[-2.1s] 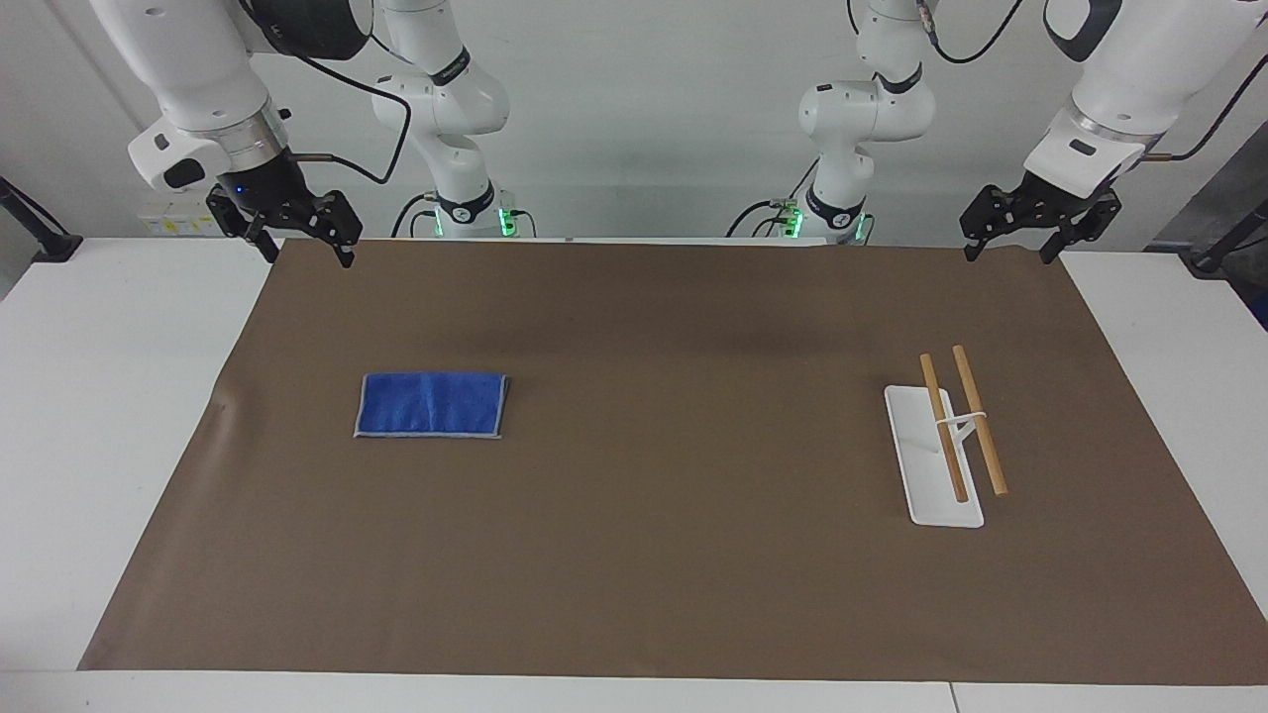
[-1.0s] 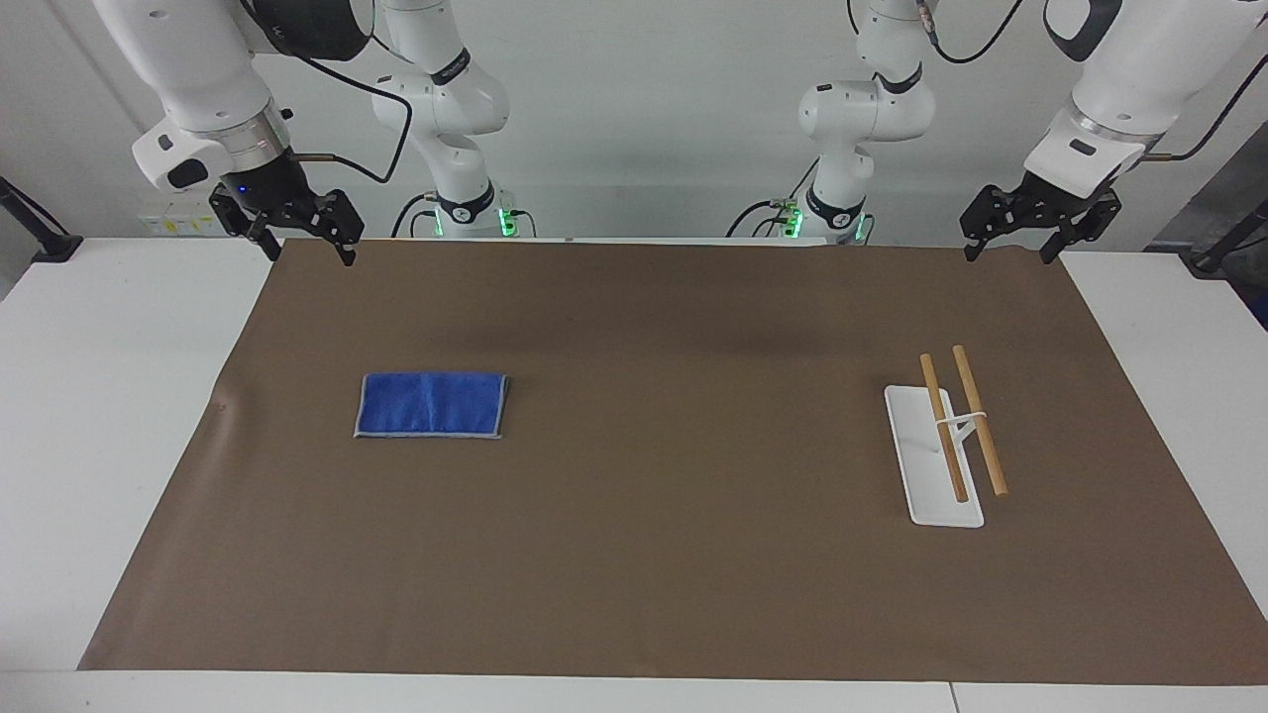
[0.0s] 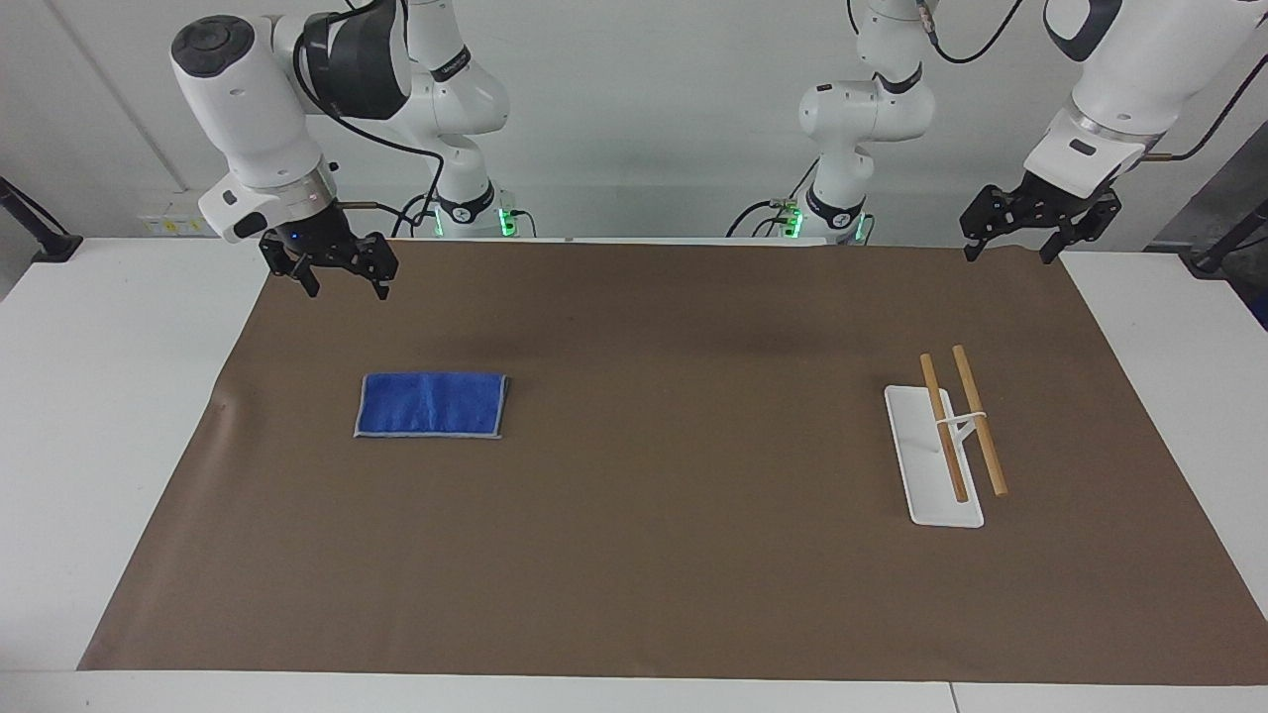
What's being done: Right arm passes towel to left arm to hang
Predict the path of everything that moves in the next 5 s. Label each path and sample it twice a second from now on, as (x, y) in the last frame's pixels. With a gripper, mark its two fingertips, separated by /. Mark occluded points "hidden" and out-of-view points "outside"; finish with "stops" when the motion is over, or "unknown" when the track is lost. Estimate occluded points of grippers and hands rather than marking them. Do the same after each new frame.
blue towel: (430, 404) (430, 404) (430, 404) (430, 404) (430, 404) (430, 404) (430, 404) (430, 409) (435, 415) (452, 415) (498, 390)
robot's right gripper: (317, 293)/(381, 295) (371, 354)/(429, 353) (400, 391)/(454, 388) (408, 403)/(460, 400) (405, 407)/(457, 404) (405, 411)/(457, 408) (406, 413)/(458, 410) (418, 416)/(448, 414) (432, 413)/(436, 413) (441, 404)/(443, 404) (484, 383)/(486, 382)

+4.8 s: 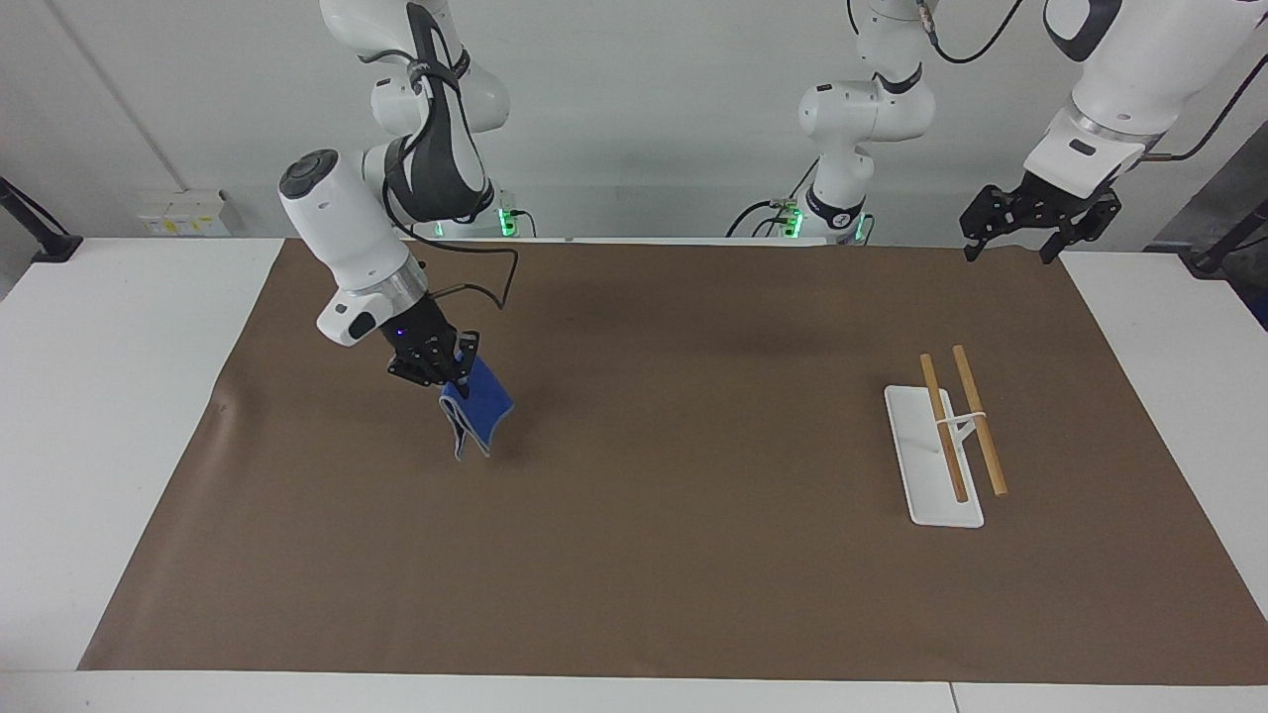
blue towel: (475, 404) (529, 372) (577, 343) (611, 320) (628, 311) (649, 300) (668, 291) (676, 289) (677, 289) (680, 291) (697, 313)
robot's left gripper: (974, 255)/(1044, 257) (969, 252)/(1039, 254) (939, 260)/(1006, 262) (840, 272)/(886, 268) (763, 265)/(792, 260) (700, 250)/(722, 252) (688, 266)/(701, 271) (685, 270)/(695, 279) (687, 287)/(691, 290) (692, 291)/(692, 292) (704, 299)/(704, 299)
robot's right gripper: (463, 394)/(466, 394) (512, 365)/(514, 364) (563, 336)/(565, 334) (586, 317)/(586, 315) (610, 308)/(610, 306) (623, 302)/(623, 300) (652, 287)/(652, 285) (655, 286)/(654, 284) (655, 286)/(654, 284) (655, 287)/(654, 284) (652, 299)/(648, 274)

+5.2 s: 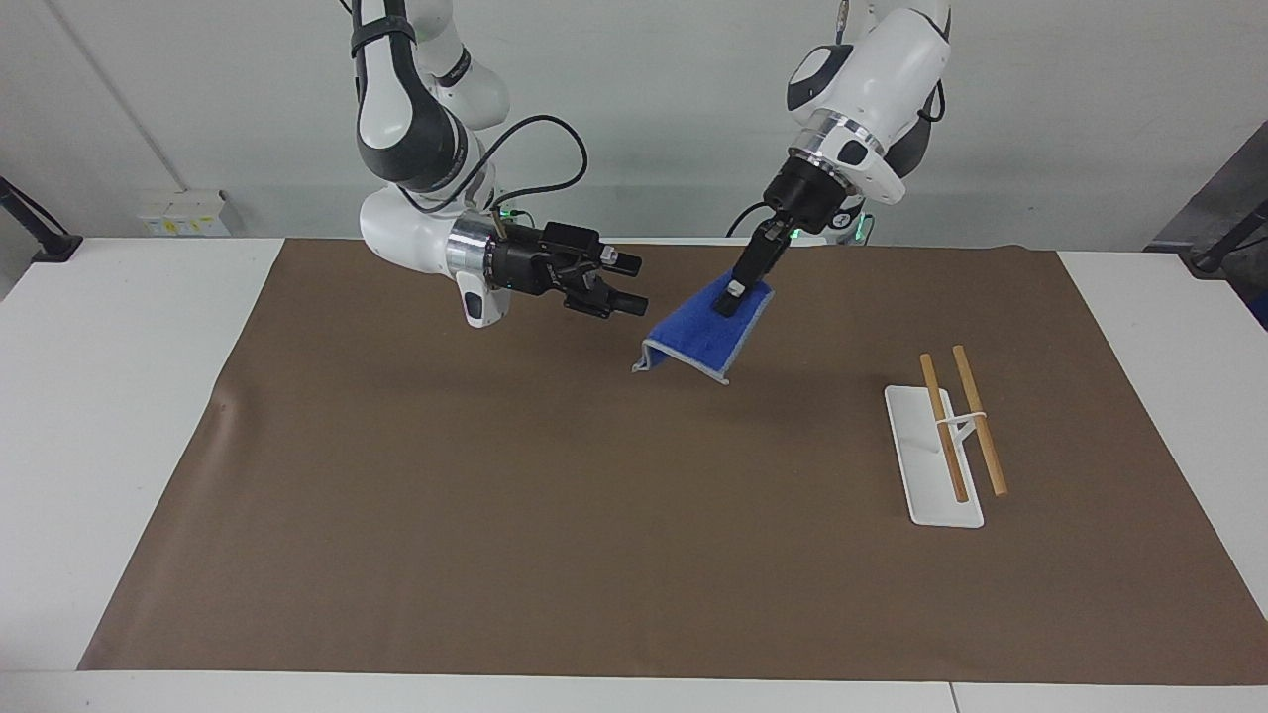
blue towel: (709, 329) (773, 362) (865, 391) (936, 402) (981, 406) (987, 410) (985, 412) (977, 414) (960, 418) stops
robot's left gripper: (723, 313)/(723, 314) (783, 356)/(783, 356) (877, 386)/(876, 385) (955, 398)/(954, 397) (1026, 400)/(1024, 399) (1050, 406)/(1049, 405) (1058, 411)/(1056, 410) (1082, 413)/(1049, 400) (1112, 407)/(1050, 386) (1066, 411)/(1017, 388) (940, 407)/(940, 381)
robot's right gripper: (644, 307)/(637, 270) (619, 333)/(633, 300) (562, 347)/(600, 327) (463, 356)/(515, 349) (373, 346)/(439, 349) (325, 314)/(392, 322) (298, 273)/(368, 281) (280, 250)/(346, 258) stops

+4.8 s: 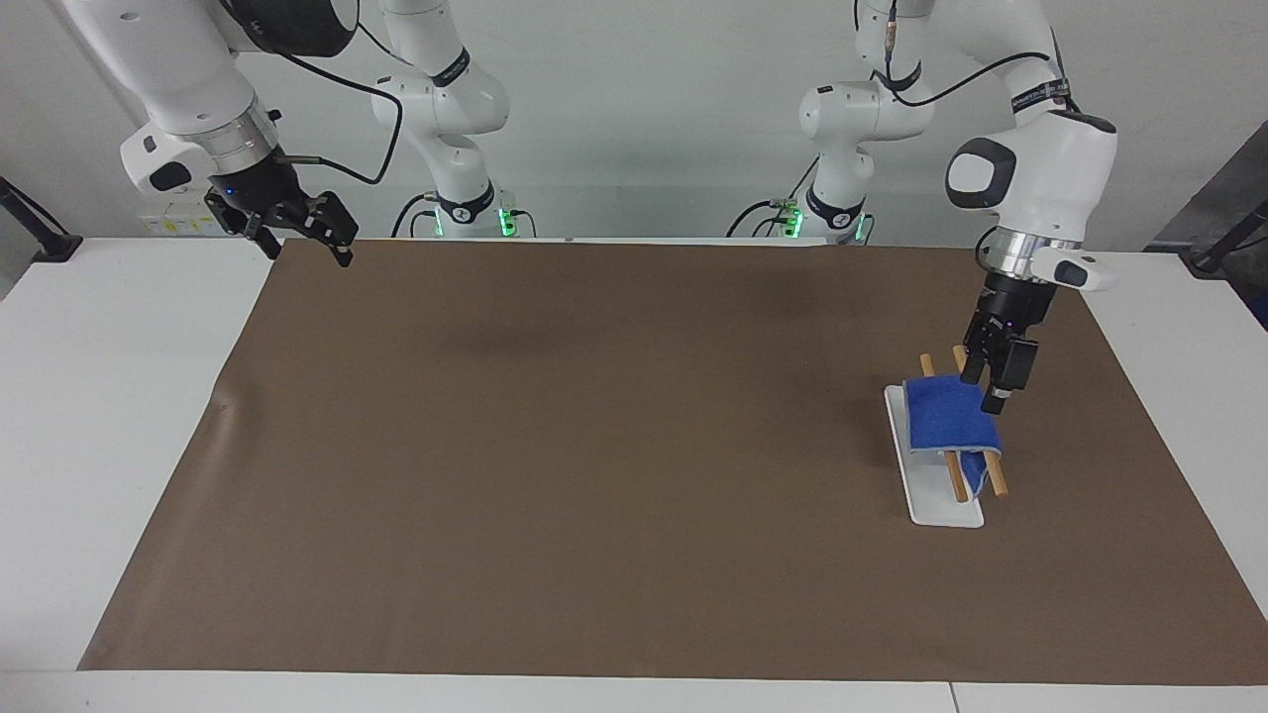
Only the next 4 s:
robot's left gripper: (993, 411)/(972, 385) (905, 399)/(936, 384) (912, 370)/(974, 372) (947, 300)/(1019, 305) (957, 256)/(1031, 262) (952, 241)/(1023, 247) (951, 240)/(1022, 246) (948, 238)/(1019, 244) (955, 229)/(1027, 235)

